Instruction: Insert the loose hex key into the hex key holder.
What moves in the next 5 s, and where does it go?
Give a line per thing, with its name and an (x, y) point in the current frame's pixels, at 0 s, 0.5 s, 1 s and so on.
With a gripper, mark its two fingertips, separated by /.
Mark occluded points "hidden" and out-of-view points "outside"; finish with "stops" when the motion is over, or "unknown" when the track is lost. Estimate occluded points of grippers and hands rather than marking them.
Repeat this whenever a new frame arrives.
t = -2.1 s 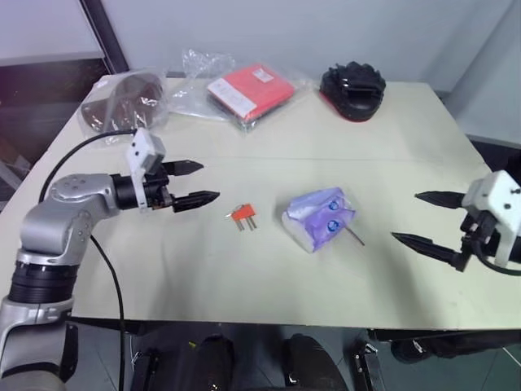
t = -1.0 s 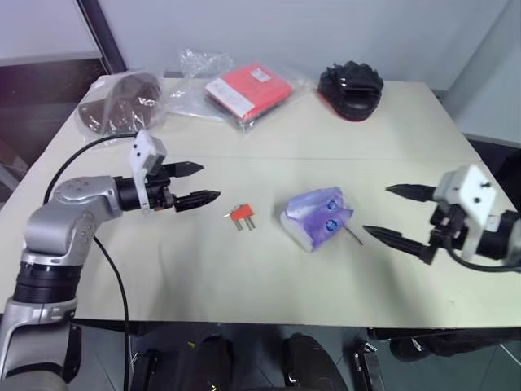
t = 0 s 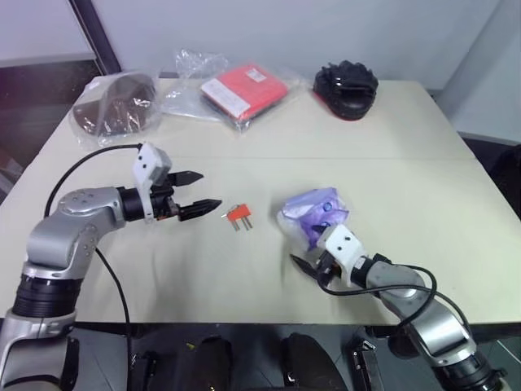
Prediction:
purple tissue pack: (313, 218) (320, 205) hidden hidden (478, 187) (470, 187) (468, 187) (467, 187) (465, 187) stops
orange hex key holder: (239, 215) (239, 215) (236, 215) (234, 216) (234, 216) (234, 216) (232, 216) (230, 216) (228, 216) (221, 218) (219, 213)
left gripper: (204, 176)/(222, 201) (205, 176)/(224, 203) (210, 176)/(229, 203) (215, 176)/(234, 203) (214, 176)/(233, 202) (214, 177)/(233, 203) (204, 179)/(223, 205) (194, 181)/(214, 207) (186, 182)/(206, 209) (186, 179)/(206, 206) (190, 175)/(210, 202)
right gripper: (290, 254)/(312, 227) (310, 231)/(320, 221) outside outside (455, 173)/(475, 169) (379, 158)/(418, 145) (329, 180)/(355, 161) (278, 202)/(293, 177) (236, 220)/(242, 191) (228, 222)/(236, 195) (234, 210)/(236, 208)

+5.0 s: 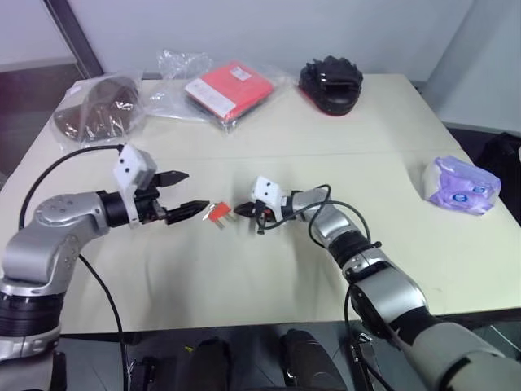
orange hex key holder: (219, 213) (216, 215) (217, 214) (216, 214) (213, 215) (208, 215) (204, 217) (206, 208) (233, 163) (245, 146) (250, 143)
left gripper: (190, 175)/(210, 202) (195, 175)/(215, 202) (195, 174)/(216, 200) (193, 171)/(213, 198) (191, 170)/(210, 197) (189, 171)/(208, 198) (187, 170)/(207, 197) (192, 167)/(212, 194) (222, 149)/(240, 176) (251, 121)/(266, 147) (256, 122)/(269, 148)
right gripper: (234, 210)/(236, 208) (229, 224)/(233, 211) (225, 223)/(234, 202) (234, 223)/(240, 202) (225, 218)/(233, 197) (215, 221)/(223, 199) (206, 227)/(214, 206) (210, 214)/(215, 201) (242, 171)/(244, 155) (258, 155)/(255, 138) (263, 152)/(261, 134)

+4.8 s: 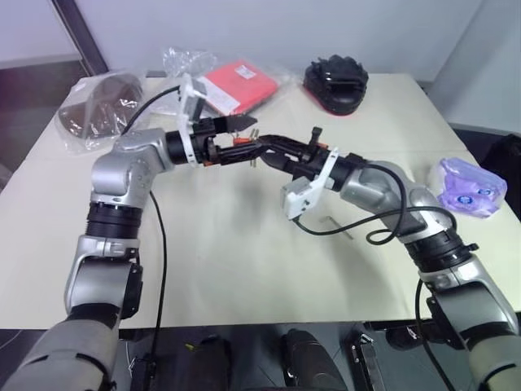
orange hex key holder: (246, 146) (256, 138) (257, 145) (260, 146) (259, 145) (257, 145) (258, 148) (256, 149) (255, 148) (262, 142) (265, 135)
silver hex key: (339, 226) (339, 226) (339, 226) (339, 226) (339, 226) (339, 226) (339, 226) (339, 226) (341, 223) (338, 121) (296, 80)
left gripper: (258, 121)/(269, 147) (253, 125)/(268, 151) (261, 130)/(272, 147) (267, 134)/(275, 143) (266, 134)/(273, 142) (263, 135)/(271, 143) (264, 138)/(271, 146) (263, 139)/(270, 147) (261, 139)/(268, 147) (268, 132)/(276, 139) (270, 125)/(278, 132)
right gripper: (260, 155)/(256, 138) (269, 147)/(267, 129) (270, 153)/(268, 135) (272, 152)/(270, 134) (284, 155)/(291, 116) (310, 205)/(332, 182) (325, 223)/(350, 203) (326, 225)/(349, 206) (330, 219)/(338, 213) (335, 110)/(341, 107) (296, 64)/(304, 61)

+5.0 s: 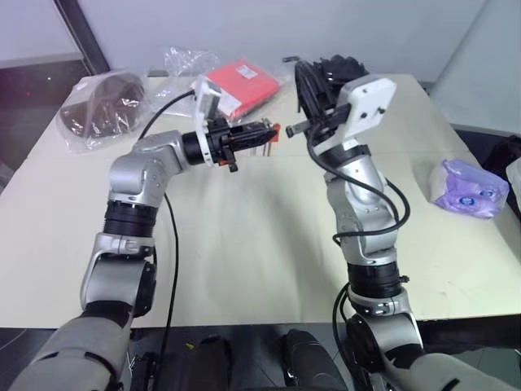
orange hex key holder: (265, 135) (265, 137) (265, 136) (262, 130) (264, 129) (265, 131) (265, 131) (266, 131) (266, 129) (266, 127) (265, 125)
silver hex key: (296, 80) (274, 92) (273, 95) (274, 92) (274, 91) (270, 90) (269, 92) (268, 92) (269, 90) (270, 86) (273, 82)
left gripper: (270, 125)/(278, 132) (271, 126)/(278, 134) (270, 125)/(278, 132) (268, 120)/(275, 126) (269, 119)/(277, 125) (270, 121)/(278, 128) (270, 121)/(278, 128) (271, 120)/(278, 126) (271, 119)/(278, 124) (271, 116)/(278, 121) (270, 114)/(278, 119)
right gripper: (296, 64)/(304, 61) (274, 74)/(280, 72) (273, 77)/(279, 75) (274, 74)/(280, 72) (274, 73)/(281, 71) (269, 72)/(276, 69) (267, 73)/(273, 70) (267, 72)/(273, 70) (268, 71)/(275, 68) (270, 67)/(277, 64) (273, 63)/(279, 60)

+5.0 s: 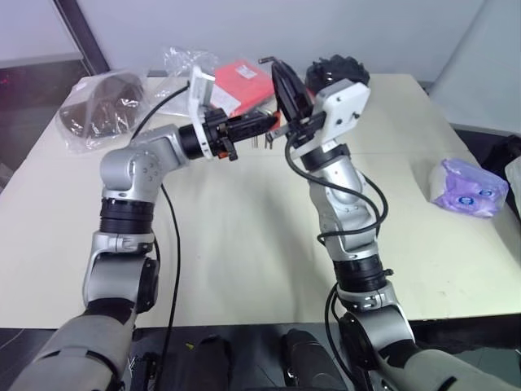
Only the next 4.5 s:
orange hex key holder: (265, 125) (265, 125) (266, 125) (266, 125) (266, 125) (271, 137) (287, 177) (280, 194) (274, 211) (271, 218)
silver hex key: (273, 82) (272, 82) (272, 84) (274, 89) (273, 111) (279, 136) (292, 179) (287, 196) (281, 212) (278, 219)
left gripper: (270, 114)/(278, 119) (270, 114)/(278, 119) (271, 115)/(279, 120) (271, 115)/(279, 120) (270, 114)/(278, 119) (276, 125)/(284, 131) (287, 165)/(296, 172) (269, 178)/(282, 189) (251, 192)/(268, 206) (236, 196)/(255, 212)
right gripper: (273, 63)/(279, 60) (271, 64)/(278, 61) (271, 65)/(278, 63) (274, 70)/(281, 68) (267, 90)/(291, 80) (298, 127)/(329, 113) (333, 155)/(363, 143) (337, 159)/(368, 147) (342, 163)/(373, 151) (344, 173)/(374, 159)

